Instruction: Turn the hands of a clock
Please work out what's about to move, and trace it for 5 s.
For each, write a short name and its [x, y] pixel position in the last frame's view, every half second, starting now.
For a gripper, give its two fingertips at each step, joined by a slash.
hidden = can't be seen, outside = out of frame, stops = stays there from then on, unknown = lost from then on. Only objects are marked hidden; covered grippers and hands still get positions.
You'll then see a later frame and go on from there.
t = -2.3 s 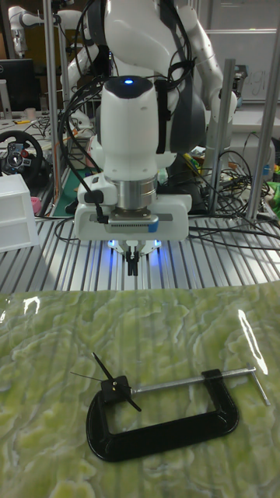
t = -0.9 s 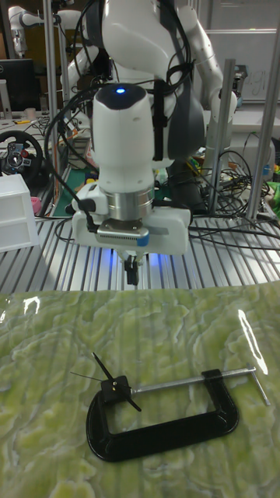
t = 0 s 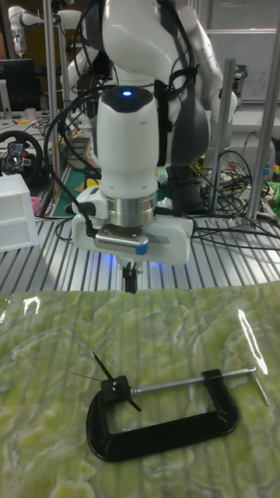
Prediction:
robot gripper: [128, 291]/[133, 293] [128, 291]/[133, 293] [127, 291]/[133, 292] [128, 294]/[133, 295] [130, 309]/[135, 311] [133, 324]/[138, 326] [122, 340]/[128, 342] [112, 356]/[117, 358] [106, 363]/[111, 365] [102, 363]/[108, 365] [95, 364]/[100, 366]

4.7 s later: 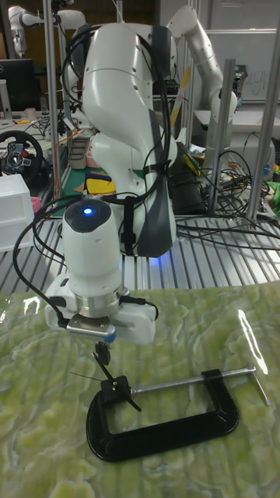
robot gripper: [101, 363]/[106, 365] [90, 365]/[95, 367] [77, 366]/[82, 368] [73, 365]/[78, 367] [75, 365]/[80, 367] [77, 364]/[82, 366] [79, 367]/[84, 369] [80, 371]/[85, 373] [82, 373]/[86, 375] [83, 372]/[87, 375] [86, 370]/[90, 373]

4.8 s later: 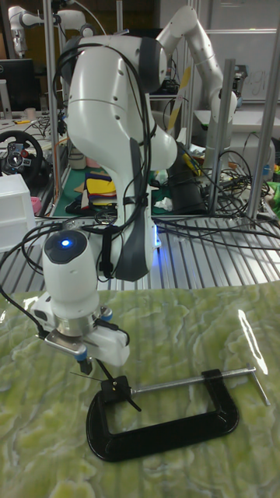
robot gripper: [84, 372]/[88, 374] [89, 369]/[94, 372] [95, 366]/[99, 369] [101, 364]/[105, 366] [104, 362]/[108, 365] [108, 360]/[112, 363] [112, 361]/[116, 364] [116, 362]/[120, 365] [119, 364]/[123, 367] [122, 366]/[126, 369] [126, 368]/[130, 372]

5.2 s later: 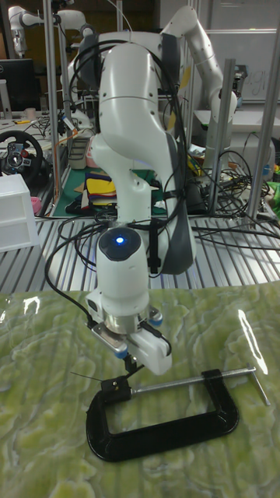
black clock hands: [116, 387] [116, 387] [116, 387] [117, 387] [118, 389] [119, 390] [119, 392] [118, 393] [116, 394] stops
robot gripper: [128, 370]/[132, 373] [130, 373]/[134, 376] [134, 377]/[137, 380] [137, 380]/[141, 383] [137, 386]/[140, 389] [136, 391]/[139, 395] [134, 397]/[138, 400] [130, 403]/[133, 406] [126, 408]/[129, 412] [128, 406]/[131, 410] [131, 398]/[134, 402]

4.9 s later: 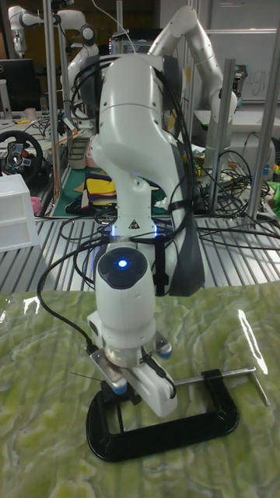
robot gripper: [133, 401]/[136, 404] [124, 387]/[128, 390] [115, 373]/[120, 376] [100, 370]/[105, 373] [81, 374]/[86, 377] [61, 379]/[66, 381] [61, 378]/[67, 380] [62, 376]/[68, 378] [66, 373]/[72, 374] [83, 359]/[89, 360] [100, 345]/[105, 346]

